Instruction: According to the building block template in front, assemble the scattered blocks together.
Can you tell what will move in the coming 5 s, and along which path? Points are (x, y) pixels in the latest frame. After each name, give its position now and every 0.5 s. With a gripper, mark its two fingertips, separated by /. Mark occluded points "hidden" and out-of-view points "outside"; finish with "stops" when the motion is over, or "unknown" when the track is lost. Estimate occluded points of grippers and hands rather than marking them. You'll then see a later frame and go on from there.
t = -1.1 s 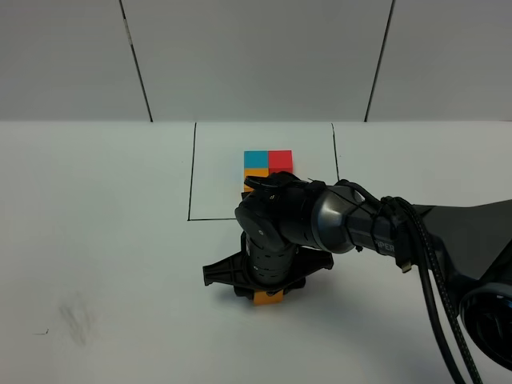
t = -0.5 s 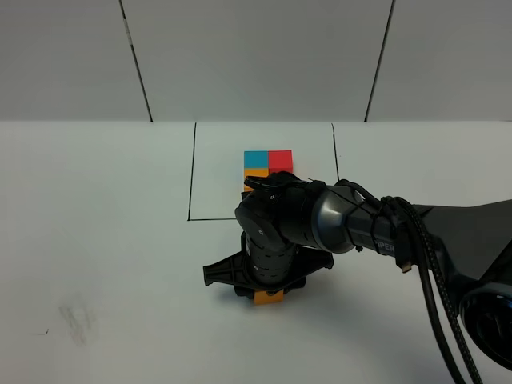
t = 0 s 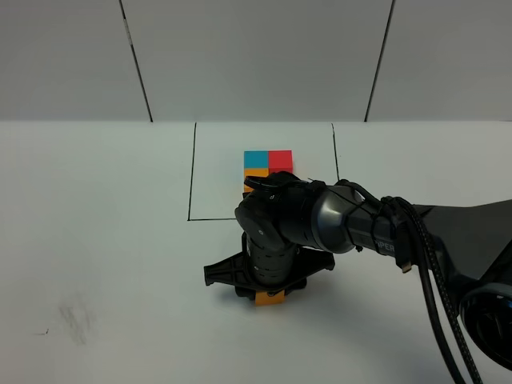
black robot gripper: (253, 295)/(285, 291) (244, 299)/(291, 292) (254, 291)/(317, 278) (279, 272)/(359, 252) (306, 233)/(398, 202) outside outside outside outside outside outside

